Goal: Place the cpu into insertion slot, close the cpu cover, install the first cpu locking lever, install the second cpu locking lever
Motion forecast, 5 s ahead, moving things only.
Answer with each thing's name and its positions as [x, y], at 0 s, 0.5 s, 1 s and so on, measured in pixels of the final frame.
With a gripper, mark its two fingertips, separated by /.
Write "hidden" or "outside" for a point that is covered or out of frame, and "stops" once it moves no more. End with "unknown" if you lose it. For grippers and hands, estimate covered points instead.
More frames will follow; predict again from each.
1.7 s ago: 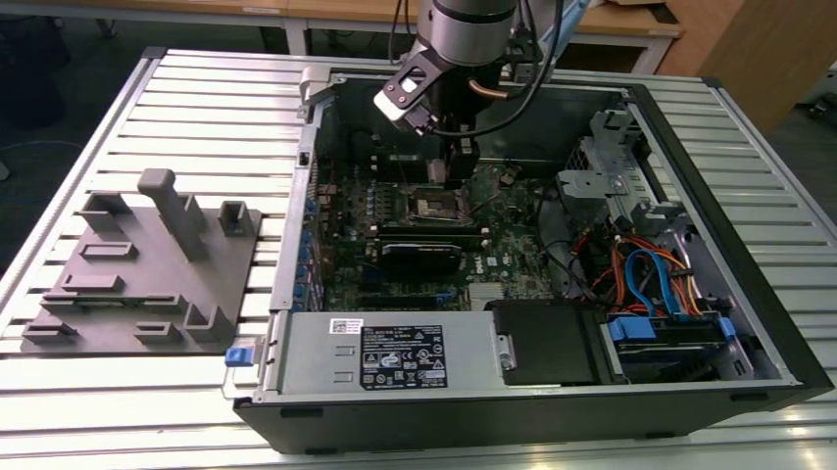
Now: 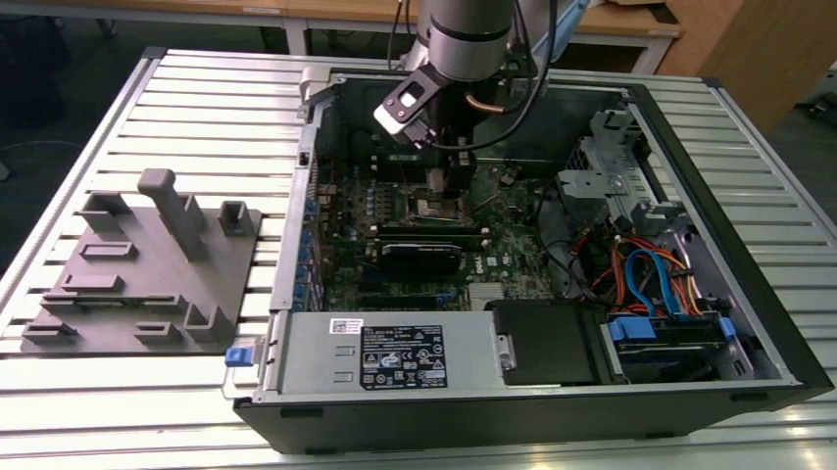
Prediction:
silver cpu chip: [443, 180] [443, 180] [443, 180] [443, 180] [443, 180] [443, 182] [441, 184] [440, 188] [438, 192] [436, 196] [435, 199]
gripper: [450, 205]/[445, 181] [450, 205]/[445, 181] [450, 205]/[445, 181] [449, 205]/[445, 181] [449, 205]/[445, 181] [449, 206]/[445, 181] [447, 209]/[443, 185] [444, 213]/[441, 189] [443, 217]/[440, 193] stops

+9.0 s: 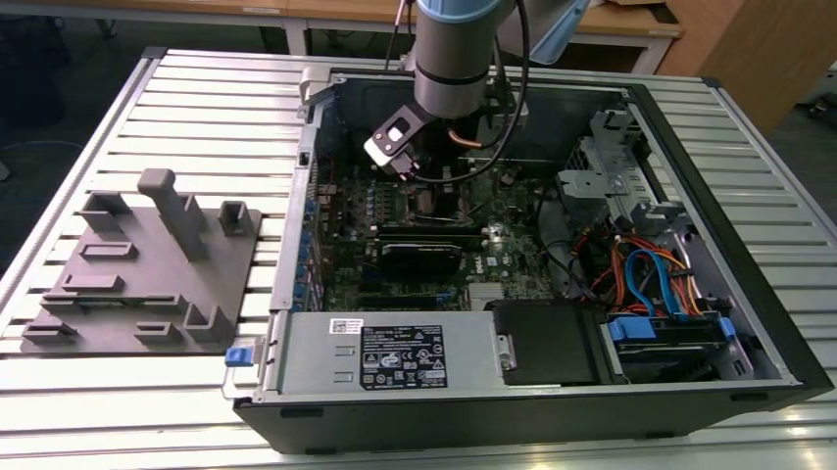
gripper: [439, 226]/[436, 199] [439, 225]/[436, 198] [440, 225]/[436, 197] [440, 225]/[436, 197] [440, 224]/[436, 196] [440, 222]/[437, 194] [440, 220]/[437, 192] [440, 218]/[437, 190] [440, 215]/[437, 192] [439, 211]/[437, 198] [438, 205]/[438, 204]

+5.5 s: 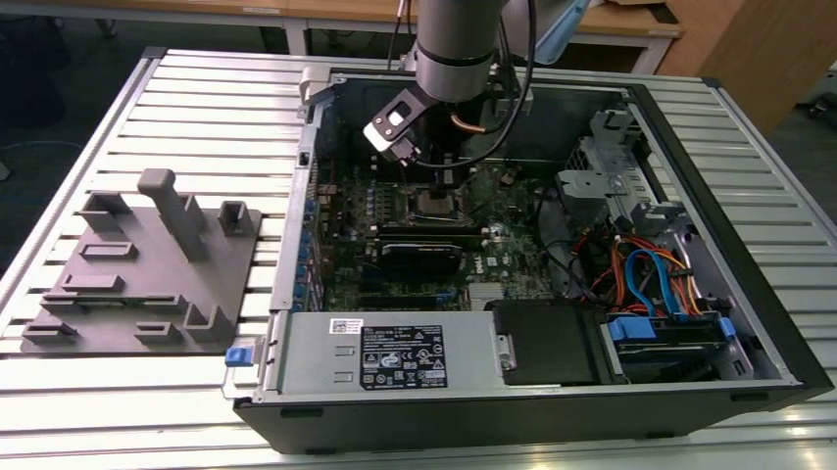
gripper: [438, 204]/[438, 204] [438, 204]/[438, 204] [438, 204]/[438, 204] [438, 202]/[438, 202] [438, 198]/[438, 198] [439, 194]/[439, 194] [439, 190]/[439, 190] [440, 186]/[440, 185] stops

